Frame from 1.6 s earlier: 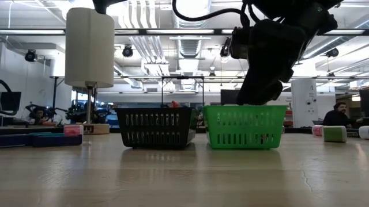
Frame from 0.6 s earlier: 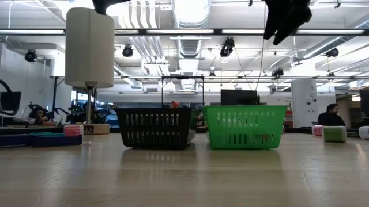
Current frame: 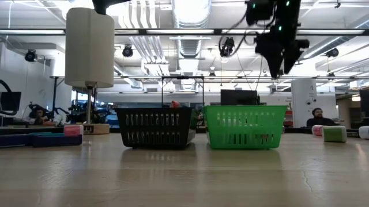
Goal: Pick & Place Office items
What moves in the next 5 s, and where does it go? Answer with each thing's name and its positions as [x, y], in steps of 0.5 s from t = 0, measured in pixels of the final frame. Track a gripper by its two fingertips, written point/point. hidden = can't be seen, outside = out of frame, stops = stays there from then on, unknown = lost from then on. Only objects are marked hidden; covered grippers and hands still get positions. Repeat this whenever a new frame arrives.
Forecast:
robot's right gripper: [273, 78]/[285, 75] [268, 105]/[281, 102] [278, 124]/[288, 119] [274, 131]/[282, 126] [275, 131]/[283, 125] [275, 131]/[283, 125] [280, 135]/[289, 129] [275, 134]/[287, 129] [270, 133]/[285, 129] [271, 133]/[285, 129] [276, 131]/[281, 130]

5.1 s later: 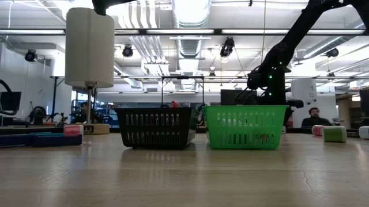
white plug adapter: [279, 129] [286, 124] [281, 110] [264, 93] [269, 89] [271, 76] [269, 66] [260, 78] [254, 91] hidden hidden
robot's right gripper: [275, 132]/[280, 131] [282, 127]/[287, 126] [275, 109]/[279, 111] [257, 85]/[258, 91] [266, 88]/[265, 94] [276, 83]/[272, 89] [271, 64]/[265, 71] [262, 71]/[256, 78] [248, 91]/[243, 96] [254, 89]/[249, 94] [253, 92]/[244, 99]

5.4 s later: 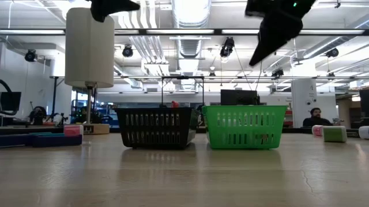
dark purple flat box: [12, 140] [12, 140] [12, 140] [13, 140] [14, 140] [37, 121] [65, 97] [110, 69] [133, 65] [152, 63] hidden
dark purple flat box: [57, 140] [57, 140] [57, 140] [57, 140] [57, 140] [60, 141] [63, 141] stops
robot's left gripper: [141, 8]/outside [104, 84]/[114, 74] [15, 108]/[38, 107] outside/[12, 134] outside/[9, 154] outside/[6, 152] [29, 115]/[39, 112] [101, 78]/[110, 70] [133, 71]/[142, 59] [145, 74]/[154, 62] [141, 79]/[159, 57]
robot's right gripper: [251, 65]/[251, 64] [257, 25]/[263, 26] [257, 23]/[265, 22] [257, 26]/[264, 24] stops

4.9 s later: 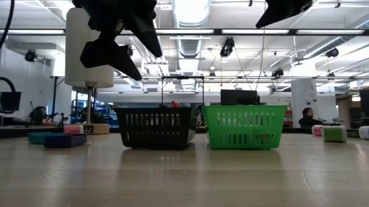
dark purple flat box: [65, 141] [65, 141] [65, 141] [65, 141] [65, 141] [71, 141] [84, 140] [95, 139] [101, 139] stops
robot's left gripper: [141, 79]/[160, 56] [93, 98]/[109, 90] [61, 112]/[80, 106] [42, 126]/[64, 122] [49, 128]/[72, 122] [41, 144]/[68, 139] [64, 141]/[90, 135] [89, 137]/[115, 129] [92, 136]/[119, 128] [64, 138]/[88, 129] [54, 146]/[82, 132]

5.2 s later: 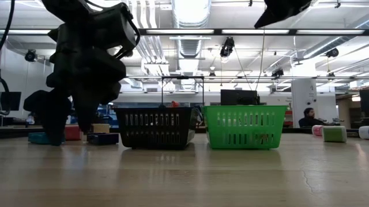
robot's left gripper: [56, 147]/[84, 133] [69, 146]/[90, 133] [68, 147]/[85, 136] [75, 143]/[90, 134] [87, 126]/[104, 120] [82, 127]/[98, 124] [112, 123]/[129, 113] [99, 125]/[114, 122] [96, 129]/[111, 126] [95, 141]/[110, 138] [95, 142]/[110, 140]

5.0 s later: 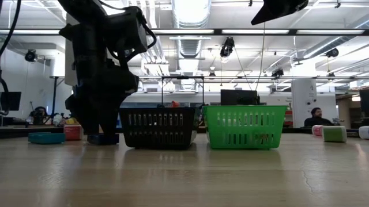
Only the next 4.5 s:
dark purple flat box: [103, 139] [103, 139] [103, 139] [100, 137] [109, 115] [130, 90] [154, 79] [164, 90] [163, 108] [163, 110]
robot's left gripper: [95, 142]/[110, 140] [95, 143]/[110, 140] [95, 143]/[109, 142] [95, 143]/[108, 142] [89, 121]/[99, 120] [130, 86]/[145, 74] [150, 82]/[167, 65] [154, 101]/[173, 84] [149, 119]/[170, 103] [150, 120]/[173, 101]

